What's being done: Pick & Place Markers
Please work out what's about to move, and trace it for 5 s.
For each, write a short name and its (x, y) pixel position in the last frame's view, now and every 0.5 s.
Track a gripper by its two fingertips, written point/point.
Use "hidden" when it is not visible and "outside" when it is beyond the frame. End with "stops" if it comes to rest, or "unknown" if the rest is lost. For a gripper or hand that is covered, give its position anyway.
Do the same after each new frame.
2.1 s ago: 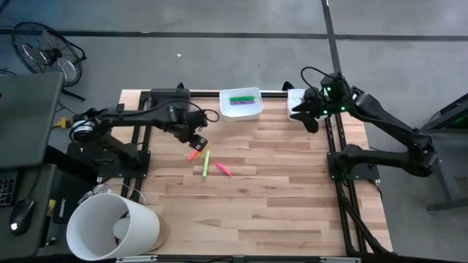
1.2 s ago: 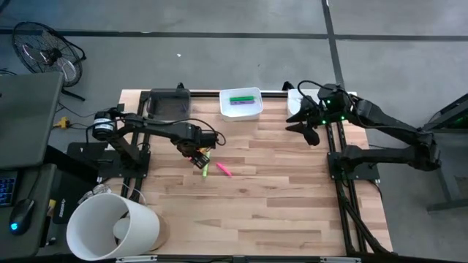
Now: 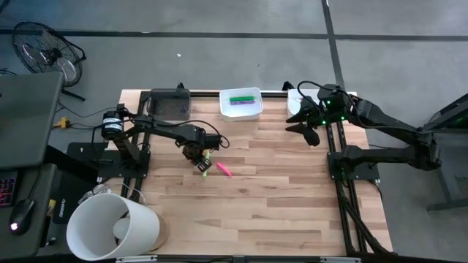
red marker: hidden (205, 153) (204, 153) (203, 153) (202, 153) (207, 147) (219, 134) (236, 119) (244, 117) stops
robot's left gripper: (193, 159)/(195, 161) (193, 160)/(194, 161) (193, 159)/(194, 160) (192, 156)/(193, 157) (192, 156)/(193, 157) (193, 153)/(194, 155) (211, 137)/(212, 138) (231, 122)/(232, 123) (237, 123)/(238, 125) stops
robot's right gripper: (285, 129)/(286, 123) (285, 129)/(286, 123) (285, 127)/(286, 122) (285, 127)/(286, 122) (285, 127)/(286, 121) (281, 129)/(281, 123) (262, 135)/(261, 130) (251, 130)/(251, 124) (250, 120)/(250, 115) (243, 120)/(242, 115) (242, 120)/(241, 117)

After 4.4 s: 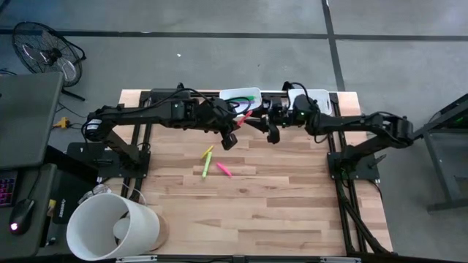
red marker: (244, 118) (244, 118) (244, 118) (244, 117) (245, 117) (245, 116) (245, 117) (246, 117) (246, 117) (246, 117) (240, 106)
robot's left gripper: (237, 124)/(238, 125) (237, 125)/(238, 126) (237, 124)/(238, 126) (238, 119)/(242, 127) (240, 114)/(244, 124) (242, 116)/(243, 118) (242, 117)/(243, 119) (246, 118)/(248, 123) (247, 120)/(248, 122) (246, 120)/(247, 122) (237, 110)/(238, 111)
robot's right gripper: (245, 120)/(244, 115) (242, 121)/(241, 117) (243, 117)/(242, 116) (243, 115)/(243, 115) (243, 116)/(243, 116) (243, 117)/(243, 116) (244, 117)/(243, 116) (244, 119)/(244, 118) (244, 119)/(243, 118) (247, 117)/(246, 113) (259, 103)/(259, 97)

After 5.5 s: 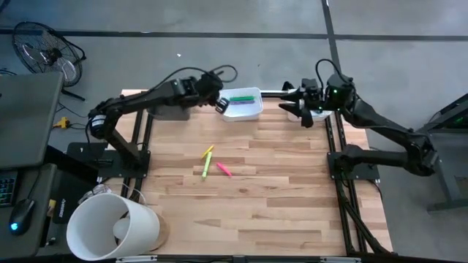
robot's left gripper: (213, 92)/(215, 92) (198, 91)/(200, 91) (191, 99)/(193, 99) (185, 98)/(186, 97) (182, 97)/(183, 96) (179, 104)/(180, 103) (176, 106)/(178, 101) (182, 100)/(187, 95) (193, 97)/(199, 95) (206, 113)/(213, 114) (213, 130)/(220, 132)
robot's right gripper: (278, 104)/(278, 98) (287, 107)/(289, 100) stops

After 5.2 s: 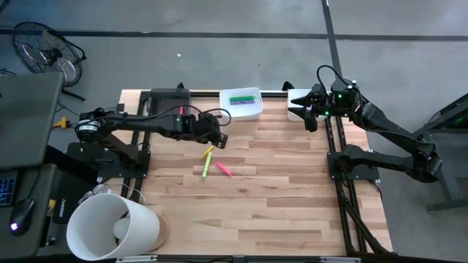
robot's left gripper: (214, 134)/(221, 136) (211, 143)/(218, 145) (205, 152)/(211, 155) (201, 147)/(207, 151) (201, 151)/(206, 156) (202, 154)/(207, 159) (204, 156)/(206, 158) (205, 156)/(206, 158) (206, 148)/(208, 149) (202, 132)/(203, 133) (189, 111)/(191, 112)

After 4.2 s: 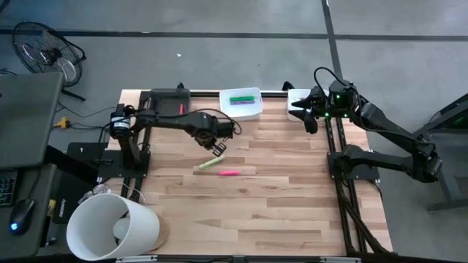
dark gray plastic bin: (169, 104) (169, 104) (169, 104) (169, 104) (169, 104) (169, 104) (169, 104) (169, 104) (169, 104) (171, 107) (175, 112)
robot's left gripper: (205, 141)/(207, 142) (197, 123)/(199, 124) (180, 104)/(181, 104) (172, 102)/(173, 103) (169, 107)/(171, 108) (172, 108)/(173, 108) (172, 108)/(174, 109) (173, 110)/(175, 110) (172, 110)/(175, 110) (172, 109)/(176, 110) (186, 116)/(190, 118)

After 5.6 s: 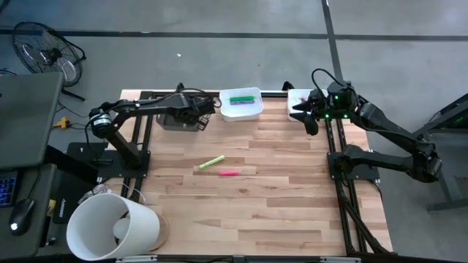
red marker: hidden (193, 121) hidden hidden hidden hidden hidden hidden hidden (187, 110) (187, 110)
yellow marker: hidden (185, 121) (185, 121) hidden hidden hidden hidden hidden hidden (179, 110) (179, 110)
dark gray plastic bin: (178, 115) (178, 115) (178, 115) (178, 115) (178, 113) (177, 111) (174, 106) stops
robot's left gripper: (185, 113)/(189, 115) (204, 120)/(207, 123) (207, 137)/(209, 139) (199, 129)/(203, 131) (192, 125)/(195, 127) (188, 123)/(192, 125) (178, 118)/(182, 119) (186, 119)/(190, 121) (202, 135)/(205, 138) (206, 147)/(208, 151) (212, 154)/(216, 162)

